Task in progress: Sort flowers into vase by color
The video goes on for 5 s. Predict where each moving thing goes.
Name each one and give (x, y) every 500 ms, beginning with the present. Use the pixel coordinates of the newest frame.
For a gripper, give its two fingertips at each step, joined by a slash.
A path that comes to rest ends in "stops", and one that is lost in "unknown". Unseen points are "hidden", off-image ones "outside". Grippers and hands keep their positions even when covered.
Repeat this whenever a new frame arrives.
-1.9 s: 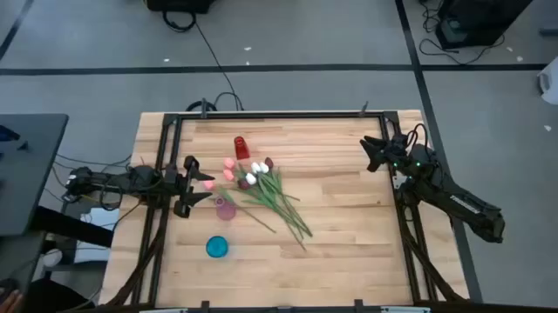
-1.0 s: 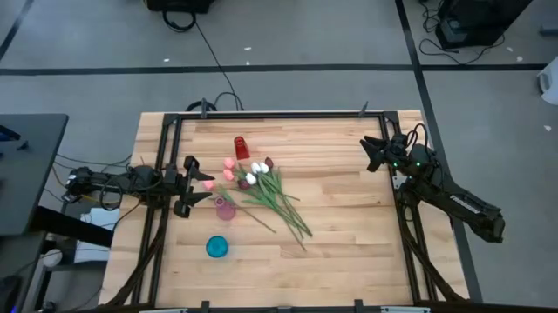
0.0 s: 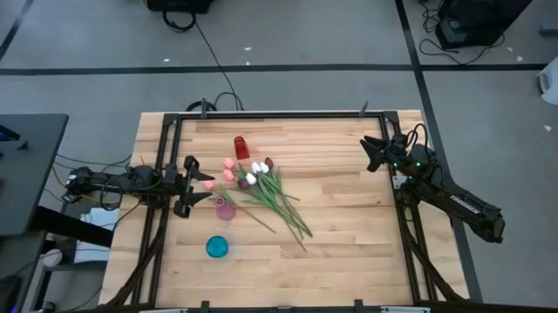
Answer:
robot's left gripper: (214, 180)/(211, 194) (214, 182)/(209, 195) (212, 180)/(206, 191) (211, 175)/(206, 187) (200, 173)/(193, 187) (204, 174)/(199, 188) (212, 165)/(211, 178) (215, 165)/(216, 175) stops
robot's right gripper: (360, 141)/(364, 137) (360, 141)/(364, 137) (360, 140)/(365, 137) (367, 132)/(369, 128) (360, 152)/(358, 145) (308, 169)/(309, 163) (290, 178)/(291, 171) (293, 189)/(295, 182) (288, 197)/(290, 184) (280, 197)/(282, 187) (284, 192)/(285, 186)

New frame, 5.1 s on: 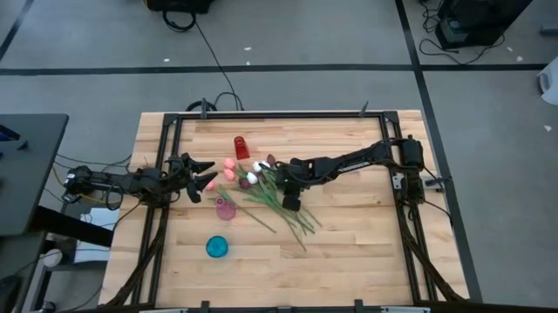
white tulip: (287, 191) (291, 182) (267, 157) (250, 134) (236, 111) (239, 113) (237, 123) (246, 138) stops
white tulip: (278, 191) (284, 185) stops
dark red tulip: (275, 205) (284, 211) stops
robot's left gripper: (214, 164)/(217, 173) (214, 162)/(217, 172) (214, 162)/(216, 171) (212, 160)/(215, 170) (209, 154)/(214, 164) (207, 152)/(213, 161) (206, 150)/(212, 160) (206, 150)/(212, 160) (209, 154)/(214, 164) (210, 156)/(215, 166) (212, 159)/(216, 169)
robot's right gripper: (285, 192)/(286, 187) (291, 185)/(291, 184) (271, 159)/(271, 158) (241, 136)/(241, 135) (237, 117)/(237, 117) (238, 114)/(238, 114) (235, 125)/(235, 122) (243, 140)/(244, 128) (266, 142)/(267, 129) (284, 185)/(286, 173) (288, 187)/(289, 179)

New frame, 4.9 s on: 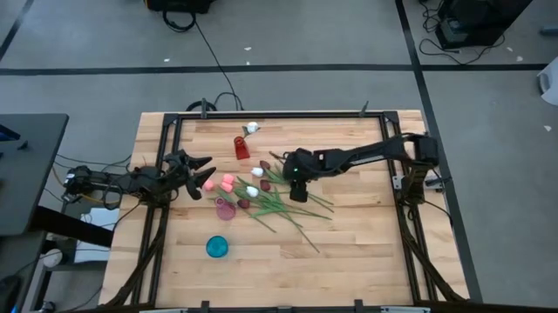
white tulip: (286, 183) (287, 183) (287, 179) (285, 175) (285, 177) (286, 181) (286, 181) (286, 180) (286, 176) (278, 170) (290, 133)
robot's right gripper: (289, 185)/(290, 177) (288, 184)/(289, 178) (289, 180)/(289, 179) (285, 177)/(285, 175) (290, 177)/(291, 173) (289, 182)/(289, 174) (286, 184)/(287, 178) (288, 181)/(288, 181) (289, 177)/(289, 177) (284, 169)/(284, 169) (300, 139)/(300, 139)

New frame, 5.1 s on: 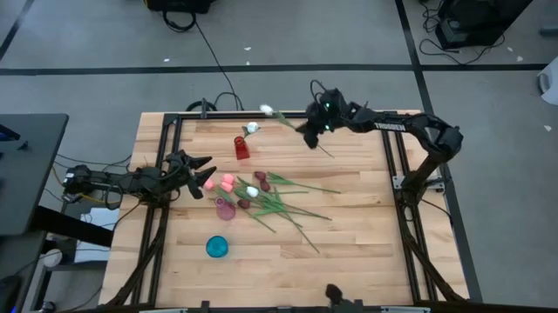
white tulip: (292, 126) (246, 97) (224, 91) (221, 97) (219, 103) (236, 117) (247, 112) stops
robot's right gripper: (294, 130)/(295, 130) (251, 106)/(251, 105) (230, 100)/(230, 100) (227, 101)/(227, 100) (224, 110)/(224, 110) (235, 123)/(233, 119) (242, 123)/(240, 117) (250, 125)/(248, 115) (273, 136)/(273, 124) (287, 178)/(286, 166) (291, 185)/(291, 176)

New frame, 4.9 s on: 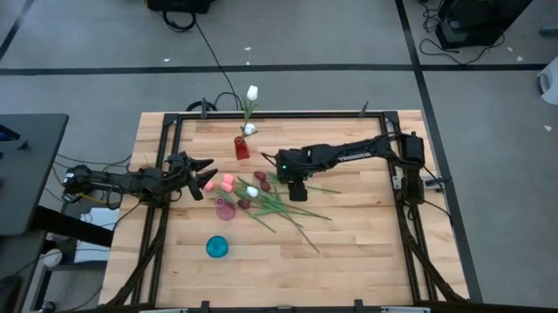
dark red tulip: (290, 182) (292, 179) (294, 175) (279, 166) (269, 159) (266, 166) (264, 169) (261, 168) (253, 165) (231, 166) (208, 168)
robot's left gripper: (213, 161)/(217, 170) (213, 161)/(217, 170) (213, 160)/(217, 170) (210, 153)/(215, 163) (224, 160)/(229, 171) (244, 162)/(249, 173) (261, 165)/(267, 178) (267, 163)/(272, 173) (269, 169)/(269, 170) (242, 182)/(242, 183) (219, 184)/(218, 184)
robot's right gripper: (289, 187)/(289, 177) (295, 185)/(295, 180) (301, 178)/(301, 178) (283, 172)/(283, 171) (270, 166)/(270, 165) (269, 173)/(268, 172) (265, 167)/(264, 166) (262, 170)/(262, 169) (263, 171)/(262, 167) (286, 169)/(282, 163) (287, 169)/(284, 162)

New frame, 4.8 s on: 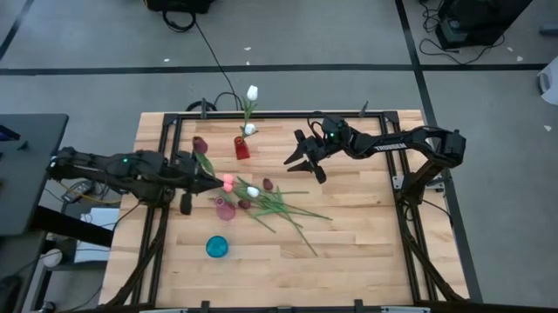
dark red tulip: (210, 169) (204, 167) (204, 167) (219, 174) (220, 181) (220, 189) stops
robot's left gripper: (222, 183)/(222, 184) (213, 183)/(213, 183) (215, 180)/(215, 180) (225, 186)/(225, 187) (223, 191)/(223, 194) (215, 194)/(215, 202) (211, 184)/(212, 192) (210, 177)/(211, 185) (213, 185)/(214, 193) stops
robot's right gripper: (287, 170)/(284, 164) (287, 169)/(284, 162) (287, 170)/(285, 163) (288, 170)/(285, 164) (288, 170)/(285, 163) (287, 168)/(285, 161) (292, 180)/(292, 173) (288, 202)/(287, 193) (285, 195)/(284, 187) (279, 195)/(279, 187) (283, 199)/(283, 191)

